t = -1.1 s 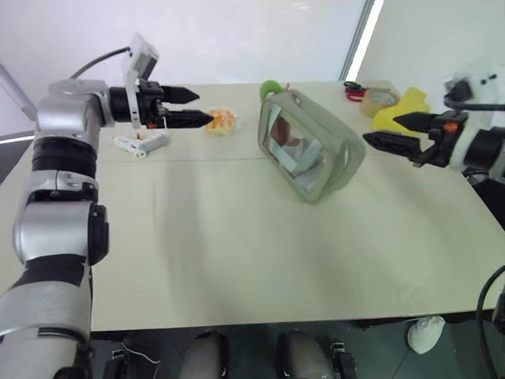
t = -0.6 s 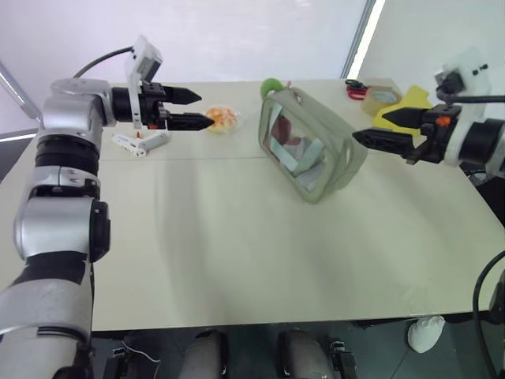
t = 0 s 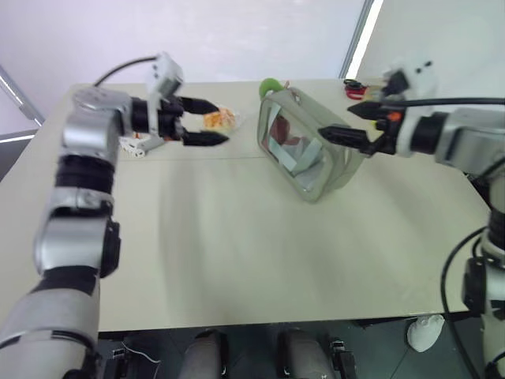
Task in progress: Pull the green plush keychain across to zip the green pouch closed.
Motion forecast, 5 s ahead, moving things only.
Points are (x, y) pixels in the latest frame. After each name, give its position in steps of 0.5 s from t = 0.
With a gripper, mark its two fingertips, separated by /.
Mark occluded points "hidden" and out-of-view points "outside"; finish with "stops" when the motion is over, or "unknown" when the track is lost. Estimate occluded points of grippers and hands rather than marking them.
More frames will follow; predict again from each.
green zippered pouch: (311, 144) (311, 144) (307, 144) (281, 153) (246, 168) (238, 172) (234, 175) stops
green plush keychain: (272, 90) (272, 90) (266, 91) (229, 109) (183, 138) (172, 149) (165, 155) (165, 157) (165, 154) (173, 149) (204, 139)
left gripper: (219, 109)/(230, 139) (244, 117)/(256, 150) (237, 116)/(251, 149) (211, 110)/(228, 141) (180, 104)/(202, 134) (158, 106)/(181, 134) (144, 109)/(166, 135) (150, 116)/(169, 141) (157, 140)/(168, 164) (174, 148)/(176, 151) (200, 129)/(205, 145)
right gripper: (346, 108)/(318, 130) (317, 111)/(290, 133) (304, 125)/(288, 140) (283, 137)/(278, 144) (269, 147)/(265, 158) (277, 142)/(274, 160) (282, 156)/(278, 173) (278, 168)/(274, 176) (277, 165)/(273, 174) stops

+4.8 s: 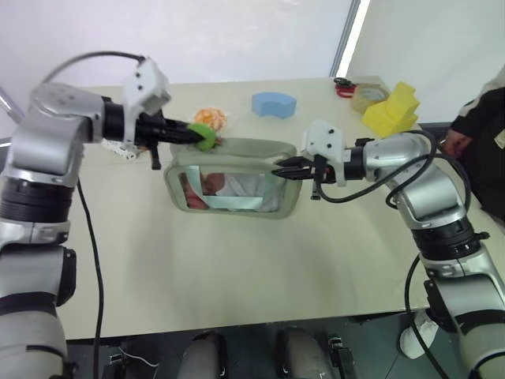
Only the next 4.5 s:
green zippered pouch: (233, 177) (233, 177) (234, 177) (235, 178) (236, 178) (236, 178) (237, 178) (242, 174) (248, 176) (252, 176)
green plush keychain: (202, 137) (206, 144) (208, 146) (210, 148) (211, 149) (211, 149) (212, 147) (301, 123) (332, 166) (332, 182)
left gripper: (202, 135)/(204, 139) (197, 119)/(206, 155) (183, 145)/(194, 171) (181, 163)/(188, 174) (185, 168)/(188, 172) (185, 168)/(189, 172) (186, 168)/(190, 172) (190, 167)/(193, 171) (195, 165)/(199, 169) (193, 157)/(200, 172)
right gripper: (275, 163)/(271, 172) (274, 163)/(271, 171) (274, 162)/(271, 171) (275, 159)/(273, 174) (245, 141)/(242, 162) (222, 139)/(222, 161) (217, 142)/(212, 156) (303, 116)/(296, 126) (333, 162)/(327, 168) (338, 170)/(327, 184)

